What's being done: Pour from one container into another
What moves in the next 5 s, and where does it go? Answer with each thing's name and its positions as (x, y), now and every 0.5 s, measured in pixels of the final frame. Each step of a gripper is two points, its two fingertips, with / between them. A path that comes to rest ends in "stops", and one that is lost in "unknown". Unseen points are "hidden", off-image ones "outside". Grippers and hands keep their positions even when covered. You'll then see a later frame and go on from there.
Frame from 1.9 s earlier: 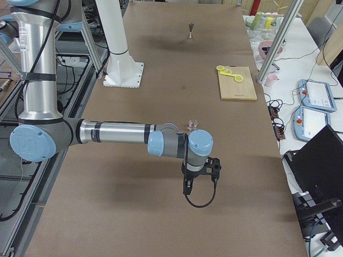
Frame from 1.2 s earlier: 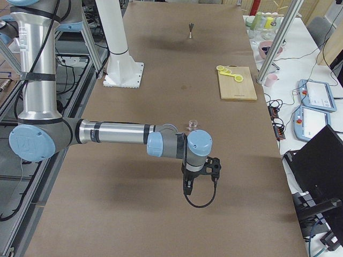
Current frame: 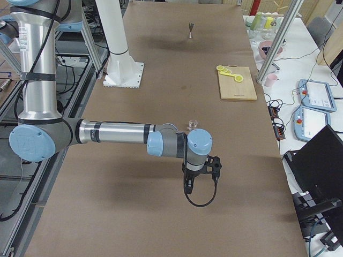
robot's left gripper: outside outside outside outside outside outside (199, 2)/(198, 7) (198, 4)/(197, 9) (196, 7)/(196, 13) (193, 11)/(193, 16) (188, 17)/(188, 22)
robot's right gripper: (189, 171)/(187, 190) (191, 170)/(190, 189) (192, 168)/(193, 186) (194, 157)/(197, 175) (193, 144)/(200, 160) (188, 129)/(198, 142) (185, 125)/(195, 136) (184, 120)/(192, 131) (183, 121)/(192, 131) (186, 118)/(195, 128) (187, 116)/(196, 127)

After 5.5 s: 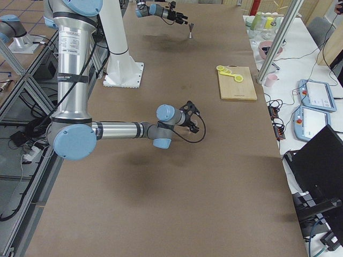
small clear glass cup: (193, 125) (193, 125) (193, 125) (193, 125) (193, 125) (193, 125) (193, 125) (194, 123) (194, 122) (194, 120) (193, 114)
robot's left gripper: (187, 20)/(187, 24) (188, 22)/(188, 27) (188, 25)/(188, 30) (190, 26)/(190, 31) (190, 27)/(191, 33) (190, 28)/(191, 33) (191, 29)/(191, 34) (191, 29)/(191, 34) (191, 30)/(191, 34) stops
robot's right gripper: (189, 118)/(198, 129) (187, 118)/(196, 129) (188, 119)/(196, 128) (189, 120)/(197, 129) (189, 121)/(197, 130) (190, 123)/(196, 130) (192, 124)/(196, 129) (193, 122)/(197, 128) (192, 120)/(197, 125) (191, 118)/(197, 122) (190, 112)/(197, 116)

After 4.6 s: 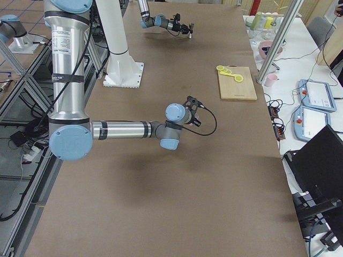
small clear glass cup: (193, 119) (193, 114) (195, 109) (197, 105) (198, 102) (197, 100) (197, 96) (197, 92) (196, 86) (195, 81) (194, 77)
steel jigger: (191, 31) (191, 31) (190, 31) (190, 32) (190, 34) (190, 38) (190, 43) (190, 47) hidden hidden hidden
robot's left gripper: (192, 32)/(192, 34) (192, 32)/(192, 33) (192, 32)/(192, 33) (191, 34)/(191, 35) (191, 36)/(191, 37) (192, 40)/(191, 42) (191, 45)/(190, 47) (192, 52)/(190, 53) (192, 60)/(189, 61) (194, 67)/(192, 67) (197, 71)/(194, 71)
robot's right gripper: (191, 118)/(197, 122) (190, 112)/(197, 115) (192, 106)/(200, 109) (195, 102)/(202, 104) (195, 101)/(203, 103) (194, 98)/(201, 100) (193, 96)/(200, 98) (195, 90)/(202, 92) (194, 83)/(201, 86) (192, 79)/(199, 82) (189, 74)/(197, 77)

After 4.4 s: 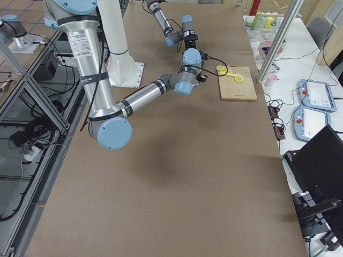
small clear glass cup: (196, 81) (194, 77) (193, 73) (192, 70) (190, 69) (189, 67) (187, 67) (186, 66) (187, 67) stops
robot's left gripper: (194, 66)/(191, 66) (196, 70)/(194, 70) (197, 73)/(194, 73) (194, 74)/(191, 75) (192, 75)/(189, 76) stops
robot's right gripper: (192, 79)/(199, 82) (190, 75)/(197, 78) (188, 71)/(196, 73) (189, 68)/(196, 70) (187, 67)/(194, 69) (185, 67)/(192, 70) (183, 67)/(190, 69) (182, 67)/(189, 69) (182, 68)/(189, 70) stops

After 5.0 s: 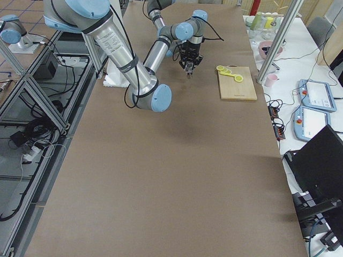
small clear glass cup: (189, 67) (189, 67) (188, 67) (188, 67) (190, 68) (192, 70) (196, 71) (197, 76) (194, 85) (191, 94) (189, 107)
steel jigger: (189, 71) (189, 71) (189, 72) (189, 72) (189, 72) (189, 70) (189, 68) (190, 65) (193, 59) (196, 54) (202, 46)
robot's left gripper: (191, 75)/(188, 76) (191, 75)/(188, 76) (191, 75)/(188, 75) (190, 75)/(188, 76) (190, 75)/(187, 76) (190, 75)/(188, 75) (190, 72)/(187, 72) (190, 69)/(188, 70) (193, 65)/(191, 65) (199, 58)/(196, 59) (204, 51)/(202, 52)
robot's right gripper: (185, 68)/(192, 70) (184, 67)/(191, 69) (184, 67)/(191, 69) (184, 68)/(191, 69) (186, 68)/(193, 70) (188, 69)/(195, 71) (193, 70)/(200, 72) (197, 72)/(203, 75) (193, 80)/(199, 84) (189, 92)/(195, 96) (187, 104)/(193, 108)

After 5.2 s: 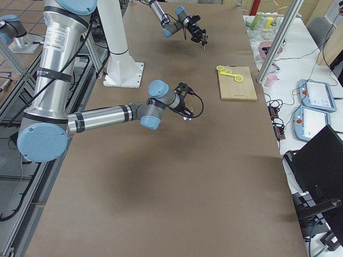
small clear glass cup: (188, 114) (188, 121) (187, 128) (187, 135) (188, 139) (189, 141) (191, 143) (190, 145) (188, 148) (187, 150) (186, 151)
steel jigger: (204, 42) (199, 33) (195, 24) (191, 23) (188, 24) (187, 26) (186, 28) (185, 29) stops
robot's left gripper: (206, 46)/(204, 47) (203, 33)/(202, 34) (197, 26)/(196, 28) (192, 24)/(191, 26) (189, 27)/(189, 28) (188, 29)/(188, 30) (187, 30)/(187, 31) stops
robot's right gripper: (186, 111)/(192, 115) (186, 120)/(192, 125) (185, 126)/(191, 131) (184, 135)/(190, 140) (186, 139)/(192, 144) (188, 141)/(195, 146) (189, 141)/(195, 146) (187, 143)/(194, 148) (185, 146)/(191, 151) (184, 146)/(191, 151) (183, 148)/(189, 153)

